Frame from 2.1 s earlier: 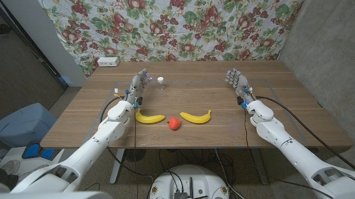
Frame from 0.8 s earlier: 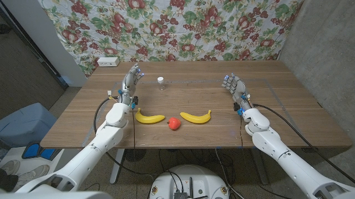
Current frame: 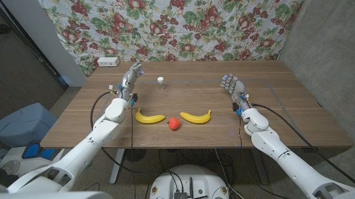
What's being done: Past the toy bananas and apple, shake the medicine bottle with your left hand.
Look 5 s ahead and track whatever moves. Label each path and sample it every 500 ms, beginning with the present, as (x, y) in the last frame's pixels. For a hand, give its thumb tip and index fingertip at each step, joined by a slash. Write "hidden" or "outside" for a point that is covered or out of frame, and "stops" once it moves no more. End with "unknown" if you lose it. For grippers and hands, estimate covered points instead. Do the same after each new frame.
left robot hand: (139, 62)/(141, 65) (141, 61)/(144, 64) (142, 60)/(145, 64) (144, 59)/(147, 64) (145, 59)/(149, 63) (147, 60)/(151, 63) (149, 61)/(153, 64) (150, 61)/(155, 64) (152, 62)/(157, 65) (154, 63)/(158, 67) (156, 65)/(160, 69)

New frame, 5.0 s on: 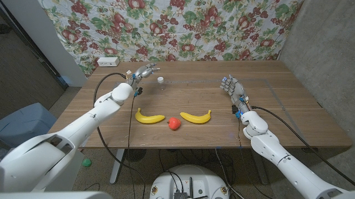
left robot hand: (156, 65)/(160, 69) (157, 67)/(161, 71) (157, 70)/(161, 73) (158, 74)/(161, 73) (160, 76)/(160, 73) (162, 78)/(160, 74) (163, 79)/(161, 75) (162, 80)/(161, 76) stops

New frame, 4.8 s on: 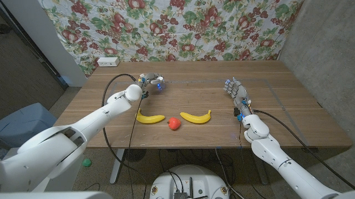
clear medicine bottle with white cap: (161, 83) (160, 82) (160, 81) (160, 80) (160, 79) (161, 78) (161, 77) stops
left robot hand: (161, 81)/(163, 78) (160, 80)/(161, 77) (159, 79)/(161, 76) (159, 78)/(161, 75) (160, 77)/(162, 74) (161, 76)/(163, 74) (161, 75)/(163, 73) (160, 74)/(163, 72) (160, 73)/(163, 72) stops

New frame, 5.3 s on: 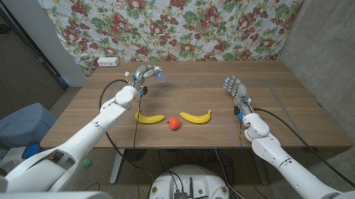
clear medicine bottle with white cap: (161, 74) (160, 74) (160, 74) (160, 74) (158, 73) (158, 72) (159, 73) (161, 76) (164, 82) (165, 80) (164, 73)
left robot hand: (159, 70)/(162, 70) (158, 69)/(161, 70) (157, 68)/(160, 70) (156, 67)/(159, 70) (155, 67)/(158, 69) (154, 66)/(157, 69) (155, 67)/(158, 69) (158, 70)/(162, 72) (163, 74)/(166, 77) (164, 73)/(167, 74) (162, 67)/(165, 67)

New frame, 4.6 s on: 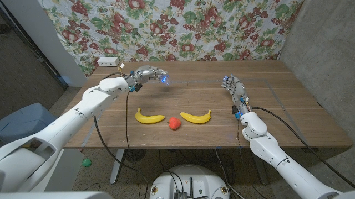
clear medicine bottle with white cap: (165, 79) (164, 71) (163, 71) (163, 72) (165, 77) (165, 78) (164, 75) (161, 70) (160, 70) (162, 74) (163, 77)
left robot hand: (164, 72)/(168, 74) (161, 65)/(164, 65) (160, 65)/(164, 66) (161, 66)/(164, 67) (164, 72)/(168, 72) (165, 73)/(168, 73) (162, 70)/(166, 70) (158, 65)/(161, 65) (157, 66)/(160, 65) (160, 69)/(163, 69) (162, 73)/(166, 72)

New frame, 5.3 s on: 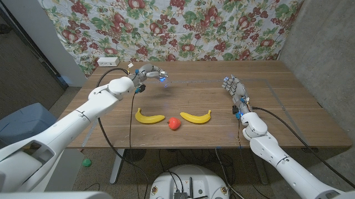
clear medicine bottle with white cap: (164, 79) (163, 76) (162, 71) (160, 68) (159, 68) (161, 72) (163, 77) (161, 75) (158, 69) stops
left robot hand: (164, 75)/(168, 75) (162, 72)/(166, 71) (159, 67)/(163, 66) (156, 64)/(160, 63) (156, 64)/(159, 63) (159, 68)/(162, 67) (162, 73)/(166, 72) (160, 71)/(163, 70) (155, 65)/(159, 63) stops

